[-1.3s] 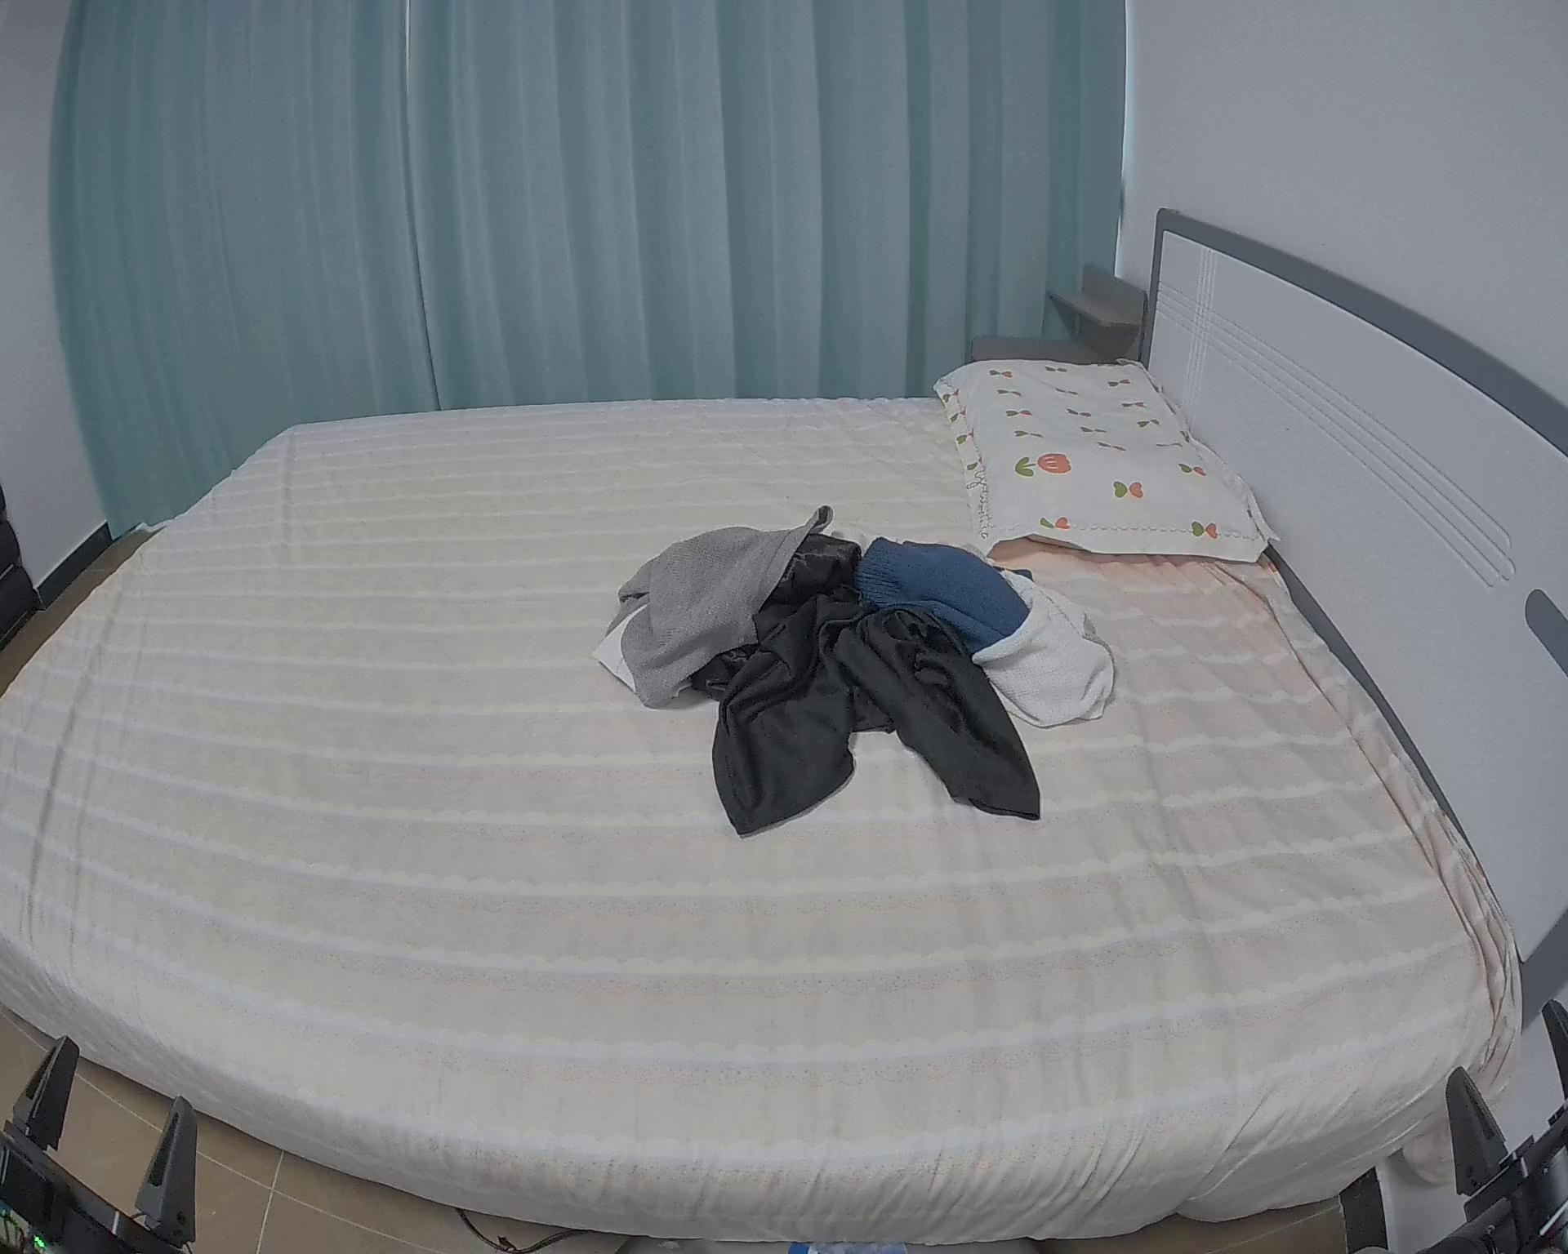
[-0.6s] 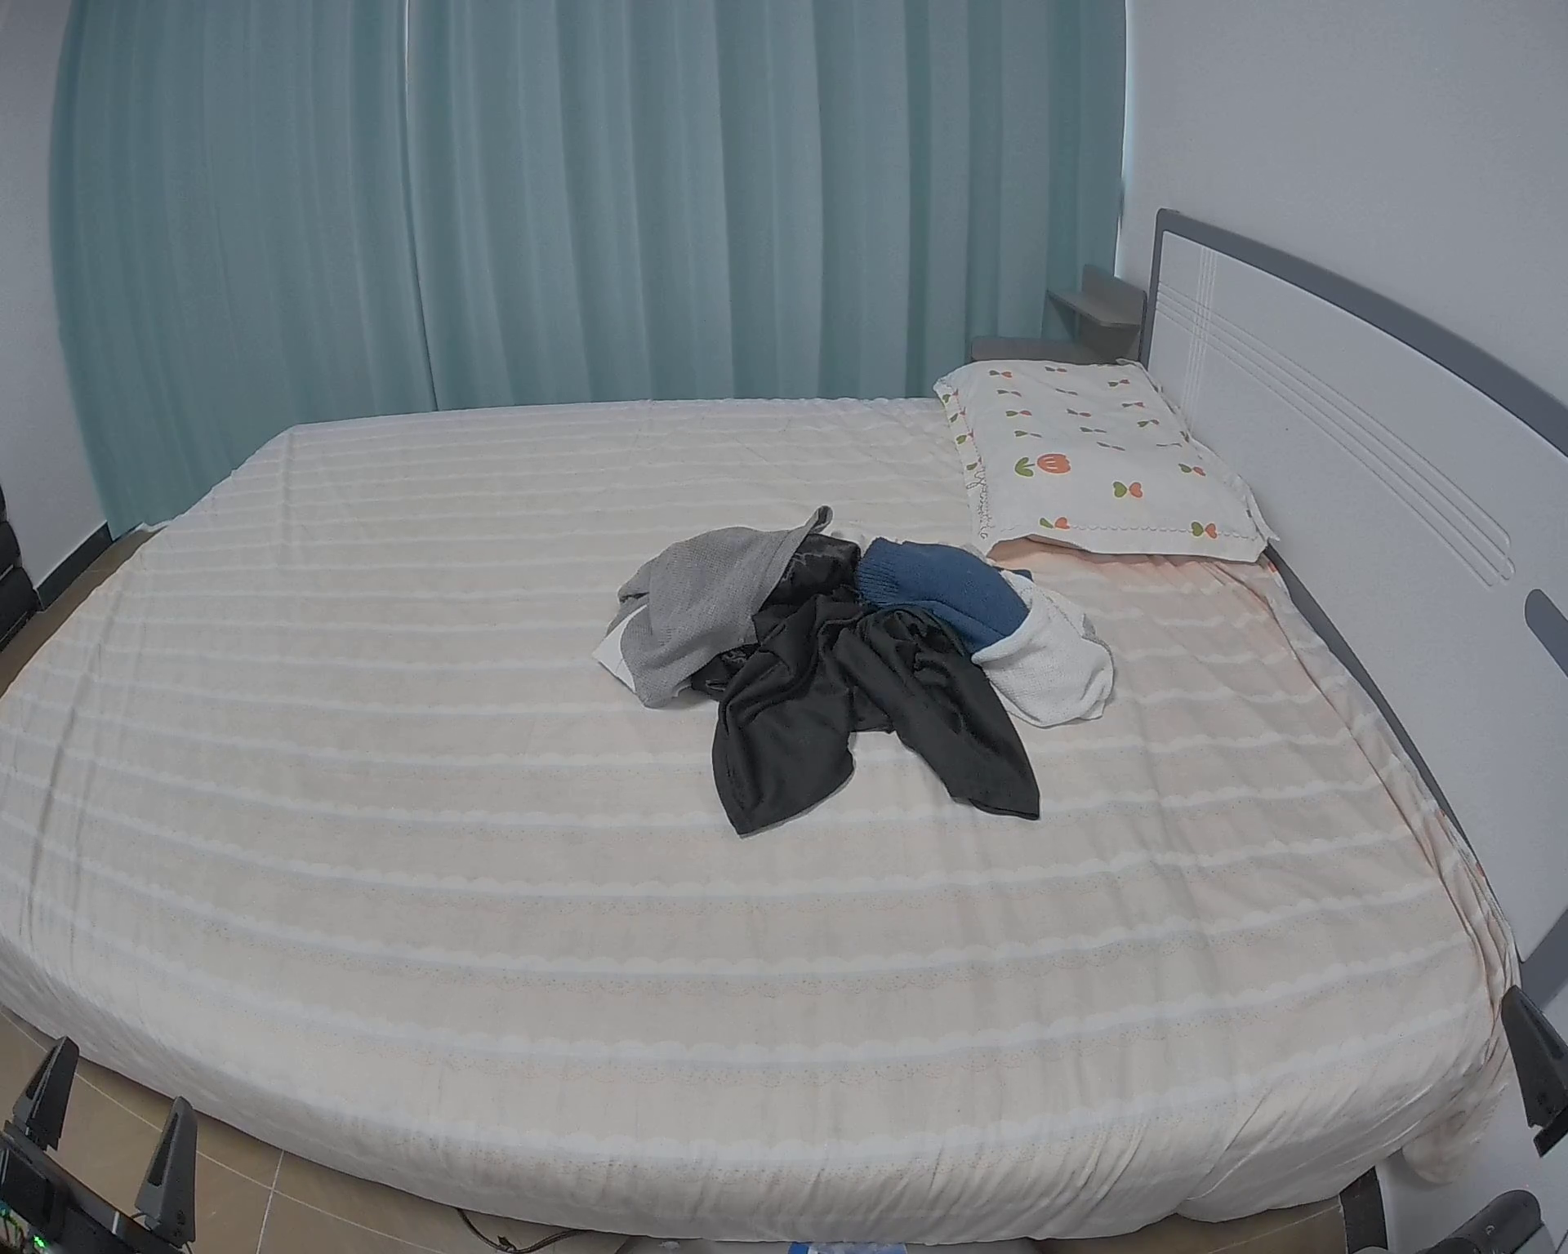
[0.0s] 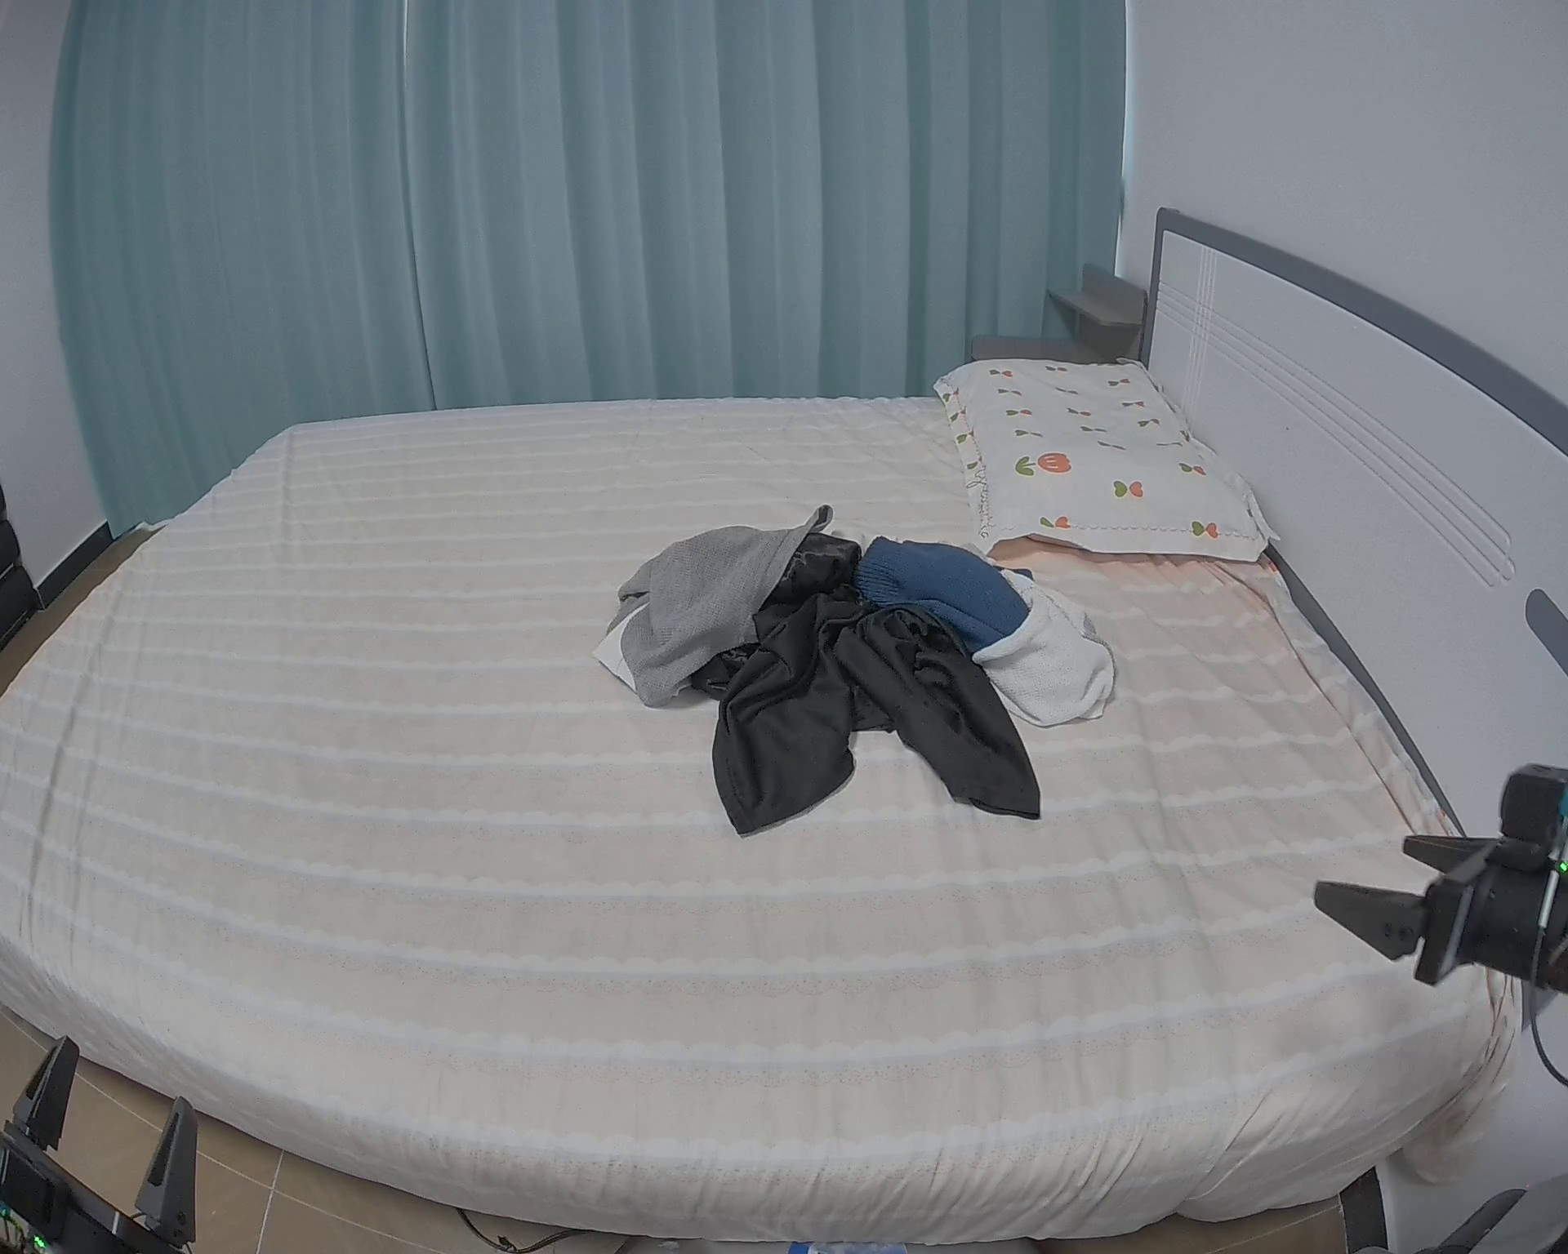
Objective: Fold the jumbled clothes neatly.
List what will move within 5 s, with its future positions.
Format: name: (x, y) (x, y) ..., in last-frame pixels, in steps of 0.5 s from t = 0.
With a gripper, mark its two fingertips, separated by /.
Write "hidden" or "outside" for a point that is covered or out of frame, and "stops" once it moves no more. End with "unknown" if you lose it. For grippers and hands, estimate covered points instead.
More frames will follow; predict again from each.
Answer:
black T-shirt: (862, 698) (862, 698) (862, 698) (862, 698) (862, 699) (859, 703) (890, 698) (924, 694) (945, 697) (964, 694) (970, 688)
robot's left gripper: (76, 1044)/(185, 1103) (76, 1044)/(185, 1103) (76, 1044)/(185, 1103) (76, 1044)/(185, 1103) (76, 1044)/(185, 1103) (76, 1044)/(185, 1103) (76, 1043)/(186, 1103) (13, 896)/(95, 958) (249, 819)/(356, 864) (538, 839)/(661, 873) (704, 846)/(820, 872)
robot's right gripper: (1311, 859)/(1398, 825) (1110, 746)/(1208, 743) (967, 735)/(1060, 743) (952, 775)/(1021, 781) (991, 769)/(998, 770) (1012, 773)/(1019, 775) (1047, 609)/(1053, 614) (1075, 506)/(1080, 512) (1085, 504)/(1090, 510) (1092, 426)/(1096, 433) (1085, 388)/(1090, 395)

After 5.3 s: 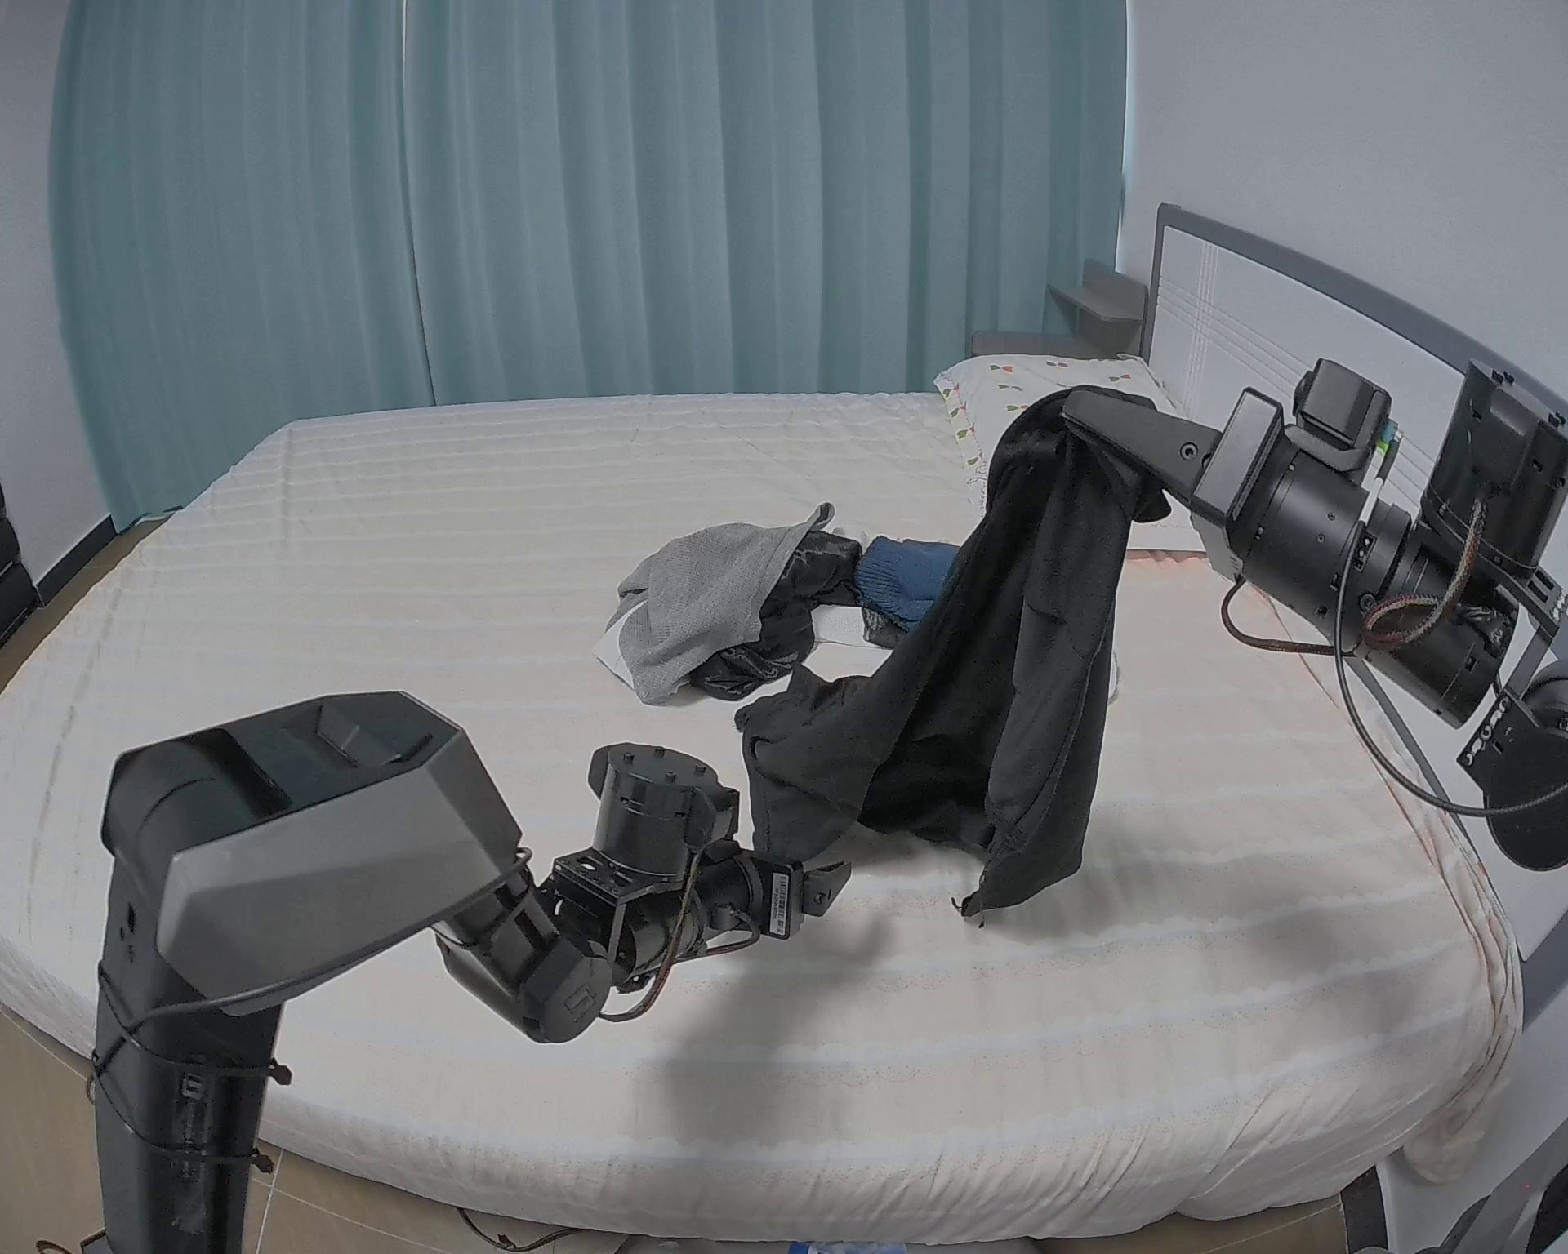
black T-shirt: (970, 686) (970, 696) (961, 713) (937, 737) (914, 762) (870, 816) (859, 795) (863, 792) (891, 798) (923, 804) (948, 806)
robot's left gripper: (730, 843)/(841, 864) (753, 838)/(837, 841) (760, 835)/(767, 835) (668, 678)/(675, 675) (632, 720)/(638, 715) (631, 806)/(636, 801) (627, 817)/(631, 812) (616, 808)/(621, 803) (609, 795)/(613, 790) (602, 782)/(607, 777) (601, 779)/(606, 774)
robot's right gripper: (1085, 385)/(1089, 393) (1091, 397)/(1095, 404) (1086, 461)/(1091, 467) (1048, 475)/(1053, 480) (1061, 555)/(1066, 562) (1026, 683)/(1031, 689) (1038, 694)/(1042, 700) (1041, 693)/(1046, 699) (1049, 676)/(1054, 681) (1060, 653)/(1065, 660) (1060, 645)/(1065, 651)

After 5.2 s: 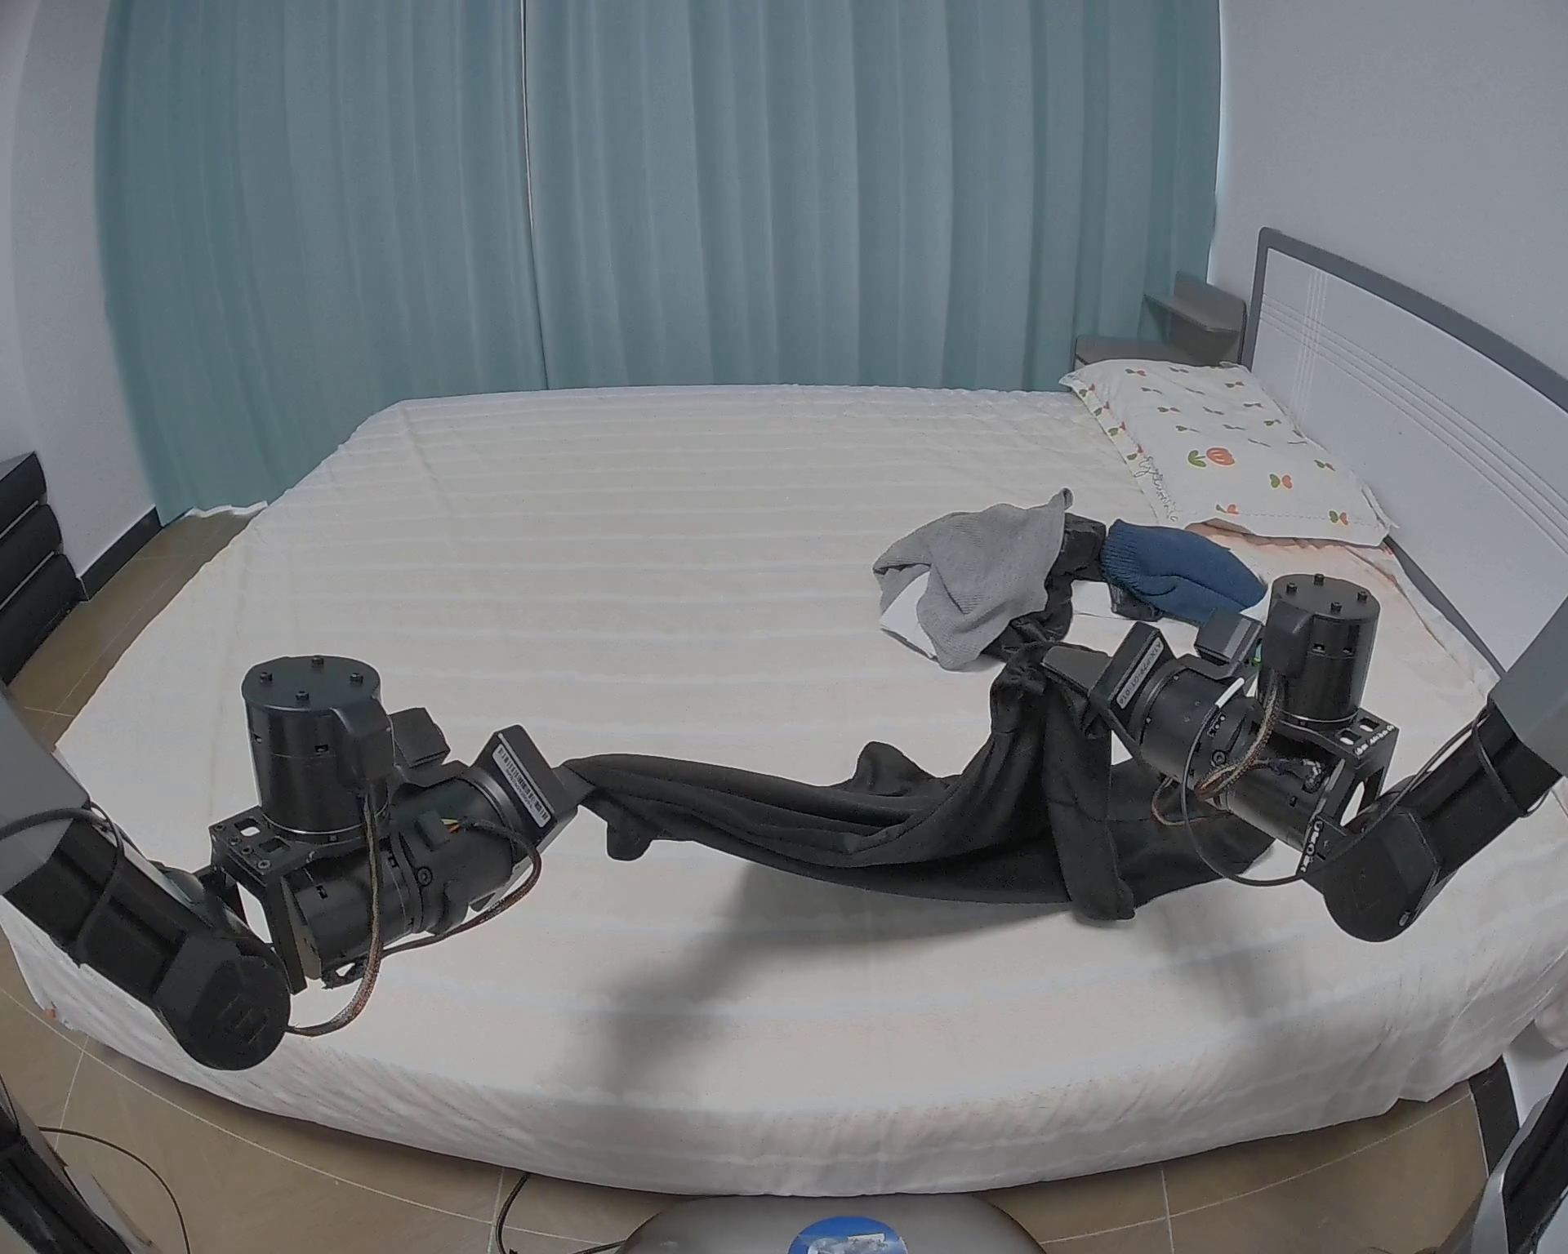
black T-shirt: (956, 806) (957, 813) (958, 820) (956, 833) (956, 845) (956, 823) (930, 758) (904, 692) (896, 710) (894, 798) (892, 855)
robot's left gripper: (599, 777)/(603, 772) (598, 778)/(603, 773) (590, 773)/(594, 768) (575, 782)/(579, 777) (577, 828)/(582, 823) (538, 828)/(543, 823) (394, 426)/(399, 416) (474, 398)/(479, 389) (521, 491)/(526, 484) (591, 604)/(595, 598) (625, 694)/(630, 688)
robot's right gripper: (1057, 644)/(1061, 651) (1046, 649)/(1051, 655) (1040, 647)/(1045, 653) (1081, 674)/(1086, 681) (1154, 716)/(1159, 723) (1280, 630)/(1283, 638) (1463, 127)/(1464, 140) (1287, 151)/(1290, 162) (1212, 277)/(1216, 285) (1141, 417)/(1145, 424) (1087, 541)/(1092, 548)

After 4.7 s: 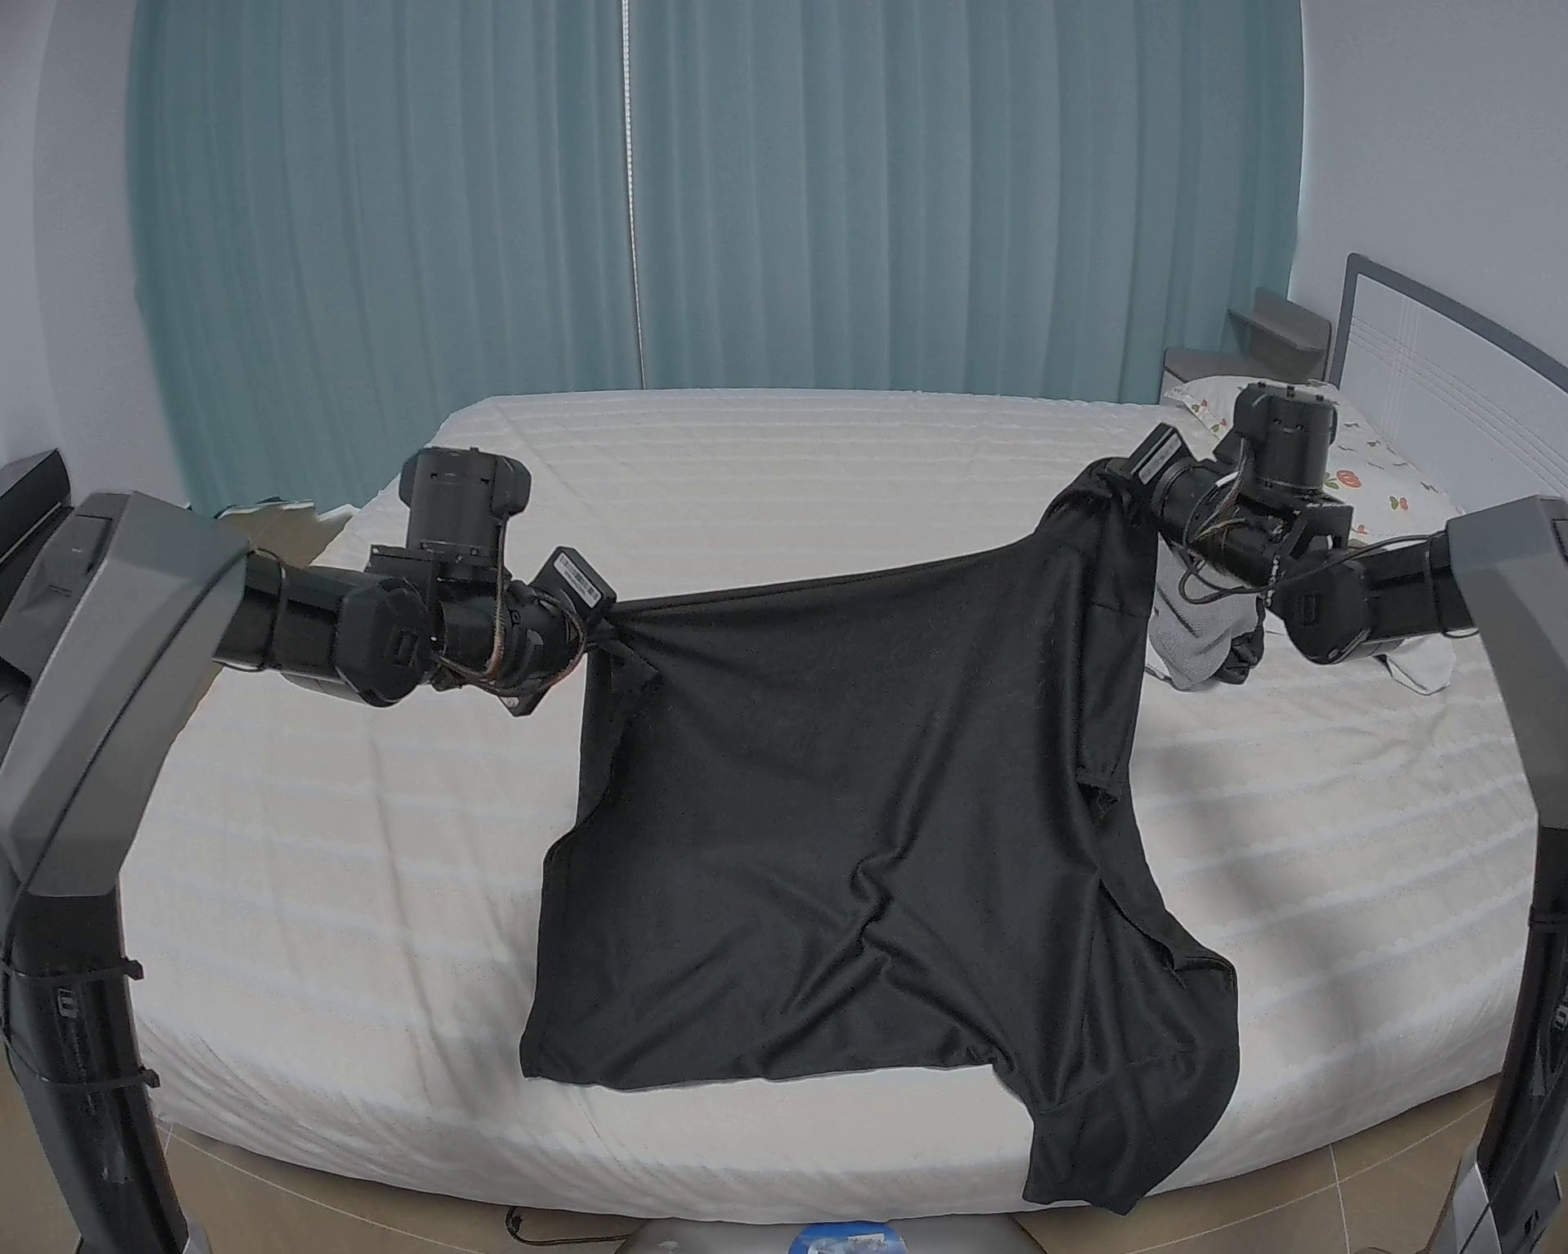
black T-shirt: (892, 838) (892, 867) (892, 896) (892, 901) (892, 901) (894, 900) (901, 895) (909, 892) (909, 893) (907, 881) (894, 847)
robot's left gripper: (607, 648)/(612, 643) (613, 739)/(651, 688) (553, 773)/(606, 689) (513, 811)/(560, 723) (521, 810)/(562, 716) (520, 817)/(561, 723) (520, 820)/(562, 727) (521, 825)/(564, 733) (520, 827)/(562, 733) (521, 862)/(566, 766) (544, 920)/(597, 822)
robot's right gripper: (1117, 472)/(1121, 479) (1057, 569)/(1095, 610) (1077, 618)/(1136, 681) (1053, 716)/(1114, 777) (1032, 736)/(1086, 798) (1077, 745)/(1080, 748) (1141, 639)/(1143, 642) (1148, 634)/(1165, 654) (1137, 663)/(1190, 724) (1158, 735)/(1211, 804) (1179, 775)/(1230, 848)

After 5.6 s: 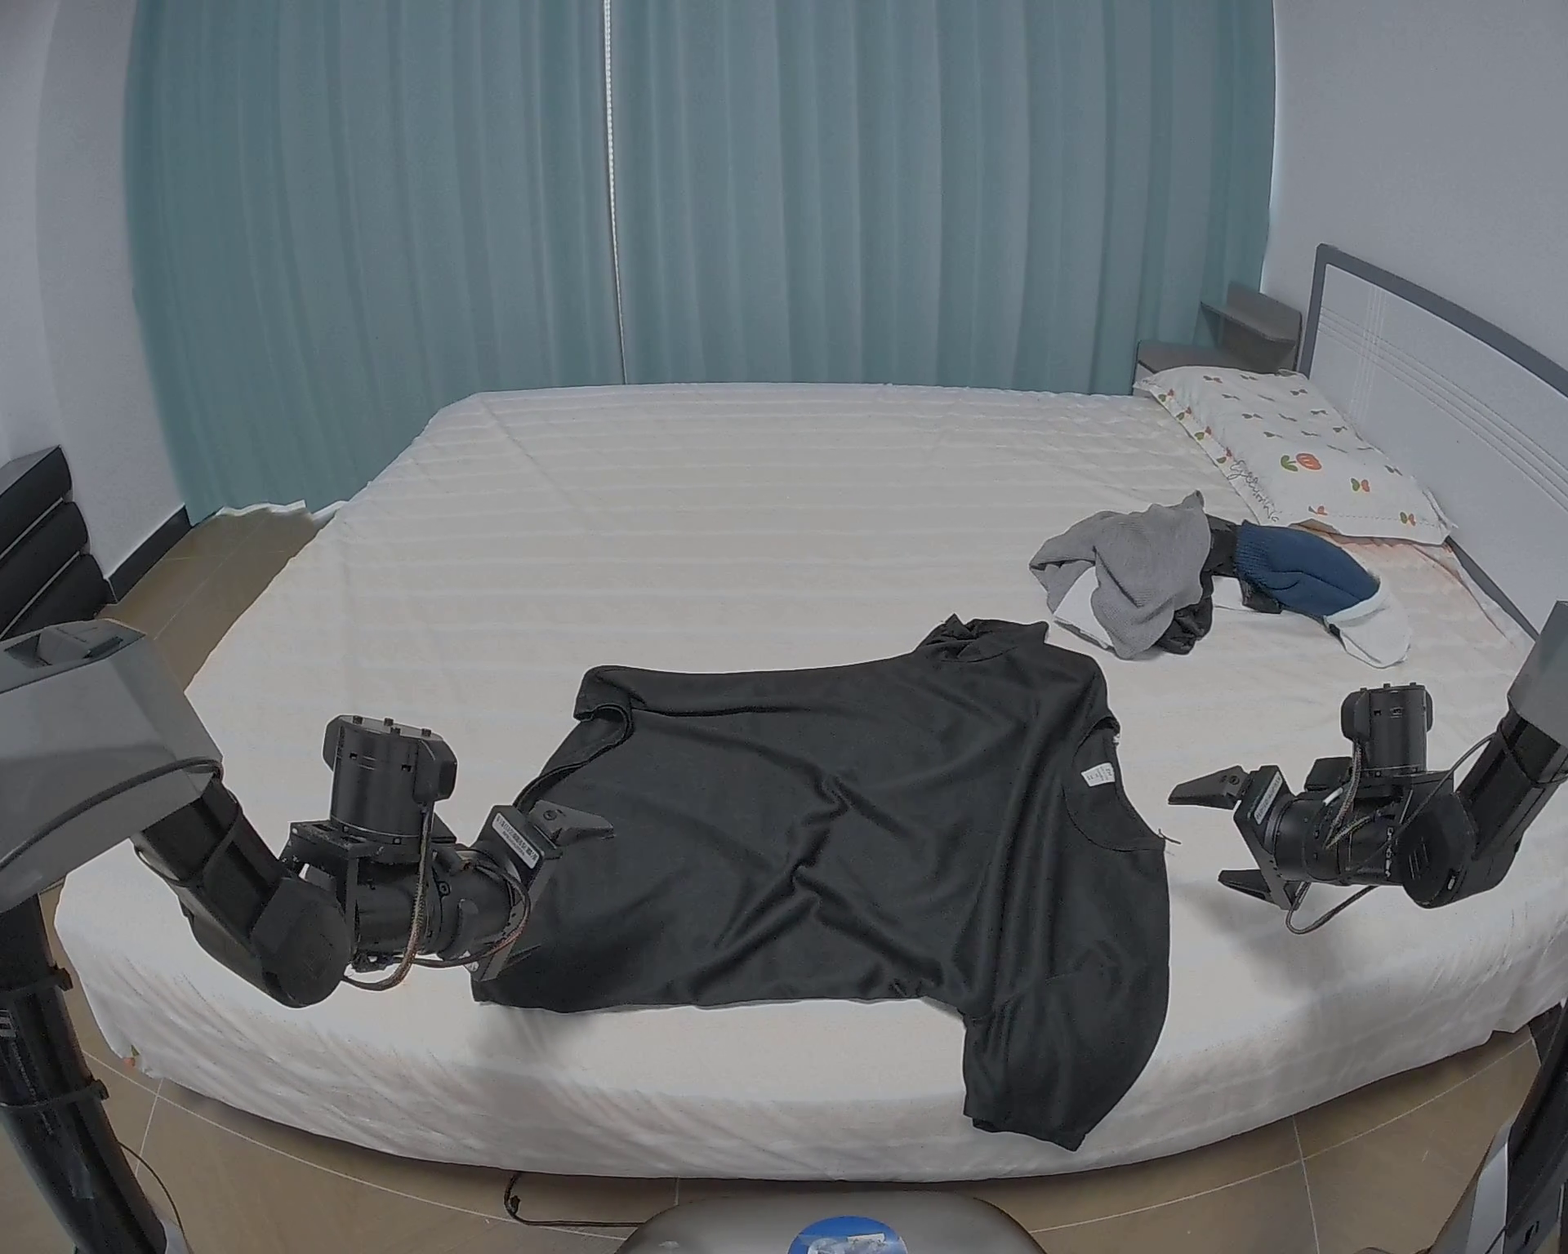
robot's left gripper: (545, 932)/(602, 833) (469, 981)/(538, 898) (440, 998)/(514, 927) (483, 971)/(495, 959) (461, 945)/(465, 941) (449, 930)/(452, 926) (443, 919)/(446, 915) (443, 925)/(446, 920) (443, 929)/(447, 925) (439, 951)/(443, 947) (429, 1022)/(433, 1019)
robot's right gripper: (1178, 790)/(1225, 867) (1163, 830)/(1213, 905) (1145, 863)/(1202, 931) (1129, 896)/(1192, 955) (1101, 907)/(1167, 957) (1134, 860)/(1138, 863) (1107, 815)/(1150, 853) (1115, 913)/(1180, 945) (1102, 958)/(1153, 978) (1173, 987)/(1177, 988) (1224, 1030)/(1228, 1031)

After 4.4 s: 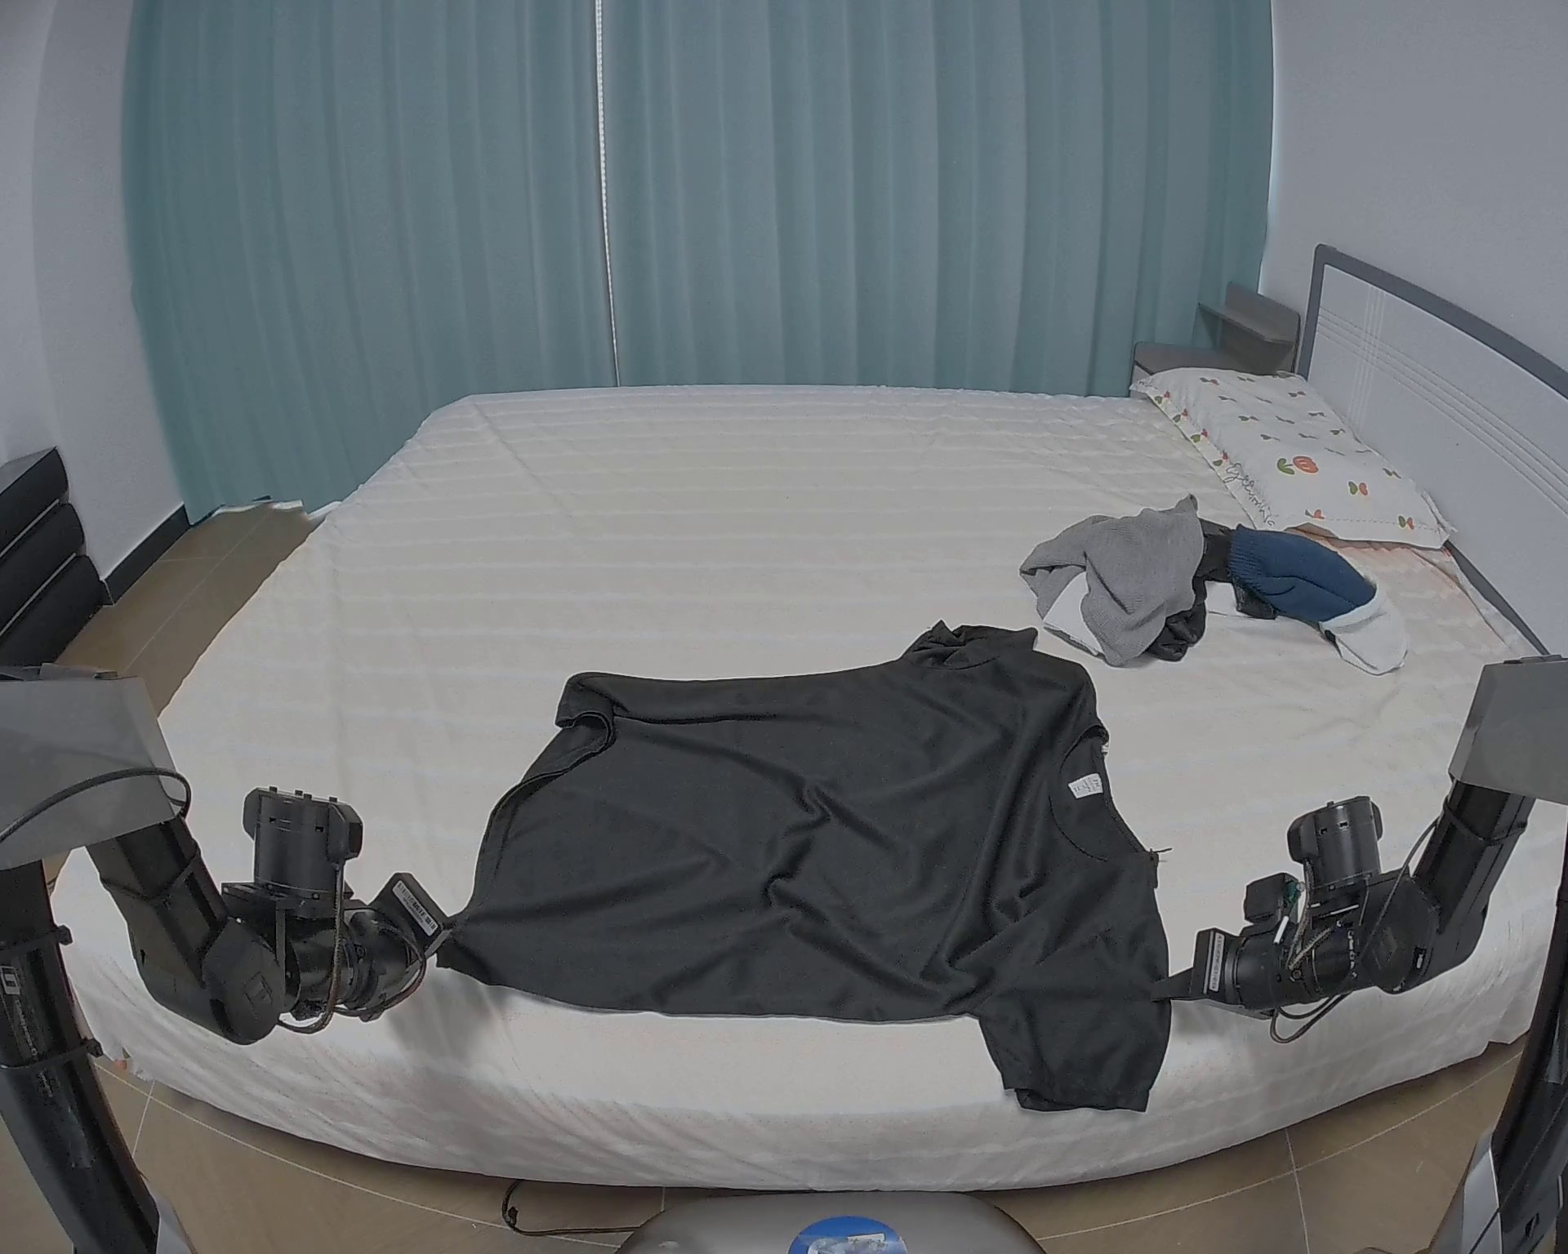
black T-shirt: (831, 850) (836, 861) (842, 873) (848, 884) (848, 884) (808, 889) (808, 940) (808, 955) stops
robot's left gripper: (441, 943)/(445, 939) (432, 1005)/(436, 1001) (428, 1034)/(433, 1032) (405, 1038)/(487, 979) (413, 1010)/(489, 937) (411, 975)/(477, 892) (407, 958)/(471, 873) (427, 855)/(483, 767) (469, 799)/(529, 732) (477, 804)/(535, 742) (477, 750)/(481, 746)
robot's right gripper: (1161, 982)/(1165, 983) (1219, 1020)/(1223, 1021) (1227, 1050)/(1230, 1051) (1190, 990)/(1258, 1011) (1154, 877)/(1211, 938) (1146, 872)/(1202, 935) (1142, 873)/(1199, 935) stops

